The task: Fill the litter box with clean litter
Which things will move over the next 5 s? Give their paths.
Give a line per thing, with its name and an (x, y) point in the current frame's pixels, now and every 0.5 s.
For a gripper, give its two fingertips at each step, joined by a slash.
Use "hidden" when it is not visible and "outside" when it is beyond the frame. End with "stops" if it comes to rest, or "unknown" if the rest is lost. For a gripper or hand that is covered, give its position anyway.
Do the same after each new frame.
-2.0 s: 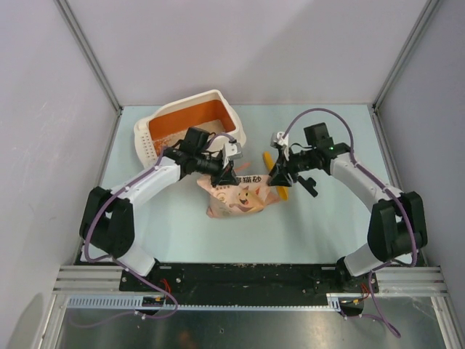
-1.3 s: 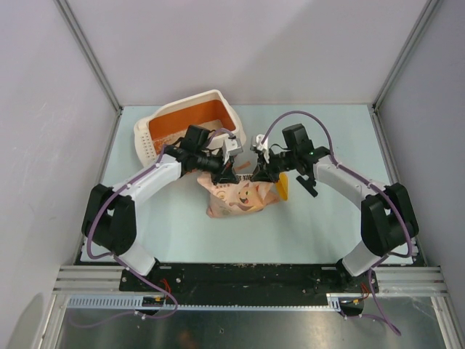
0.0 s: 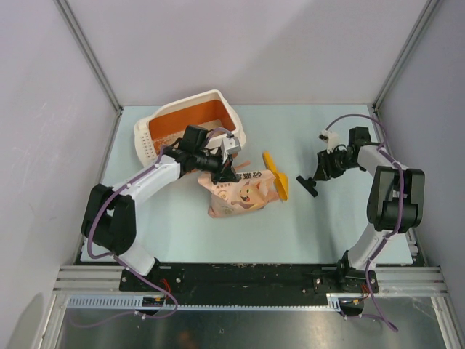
black bag clip: (307, 185) (307, 185) (307, 185) (307, 185) (307, 185) (307, 185) (307, 185) (307, 185) (307, 185) (299, 182) (286, 178)
robot's left gripper: (239, 180)/(239, 180) (239, 180)/(239, 180) (239, 180)/(239, 180) (239, 179)/(239, 180) (256, 174)/(257, 178) (261, 177)/(261, 177) stops
robot's right gripper: (314, 178)/(320, 176) (274, 164)/(278, 155) (261, 175)/(262, 166) (260, 175)/(260, 175) (260, 175)/(260, 175) (275, 169)/(277, 163) (305, 176)/(311, 173) (312, 180)/(317, 179) (312, 183)/(313, 183) (315, 166)/(315, 166) (292, 180)/(292, 180)

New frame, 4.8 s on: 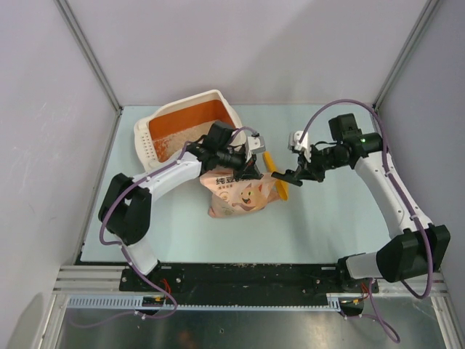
black bag clip: (288, 177) (284, 179) (279, 177) (278, 178) (278, 178) (278, 177) (278, 178) (278, 178) (279, 177) (283, 175) (286, 173)
robot's right gripper: (294, 177)/(294, 177) (289, 180)/(289, 180) (285, 176)/(285, 176) (283, 177)/(283, 177) (284, 180)/(285, 174) (286, 183)/(288, 169) (279, 181)/(281, 169) (276, 180)/(277, 173) (278, 175)/(278, 171) (286, 169)/(286, 165) (284, 173)/(284, 170)

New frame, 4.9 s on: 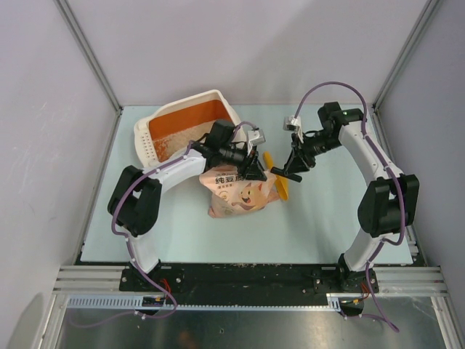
black bag clip: (286, 173) (280, 175) (278, 176) (278, 174) (277, 175) (276, 176) (281, 172) (291, 163) (293, 162) stops
robot's left gripper: (266, 175)/(267, 179) (266, 174)/(267, 180) (268, 176)/(268, 179) (268, 178)/(268, 178) (269, 178)/(269, 178) (268, 175)/(269, 180) (266, 170)/(267, 178) (260, 147)/(263, 162) (269, 168)/(269, 176) (268, 167)/(268, 174) (268, 174)/(268, 174)
robot's right gripper: (284, 173)/(285, 169) (278, 173)/(279, 169) (274, 176)/(275, 172) (283, 174)/(285, 163) (277, 180)/(278, 170) (277, 176)/(277, 175) (284, 171)/(284, 170) (292, 162)/(292, 161) (294, 162)/(295, 161) stops

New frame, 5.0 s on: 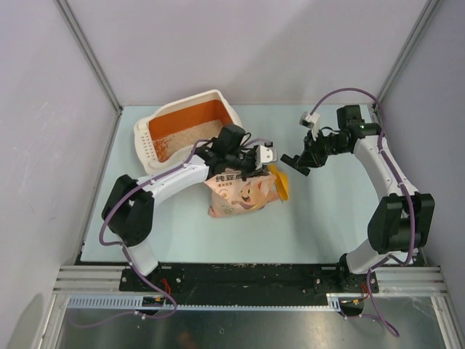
black bag clip: (296, 164) (290, 171) (287, 171) (286, 171) (282, 172) (279, 172) (275, 174) (270, 174) (261, 176) (255, 176) (253, 175)
robot's left gripper: (268, 174)/(268, 174) (267, 172)/(267, 172) (268, 172)/(268, 172) (268, 172)/(268, 172) (267, 171)/(267, 171) (258, 173)/(258, 173) (255, 172)/(256, 175) (235, 175)/(237, 180) (234, 180)/(234, 180) stops
robot's right gripper: (296, 164)/(296, 163) (290, 173)/(290, 171) (287, 172)/(288, 170) (287, 174)/(287, 172) (282, 172)/(282, 170) (279, 172)/(279, 171) (275, 174)/(275, 173) (271, 175)/(271, 173) (261, 176)/(261, 174) (255, 177)/(255, 175) (252, 177)/(251, 176)

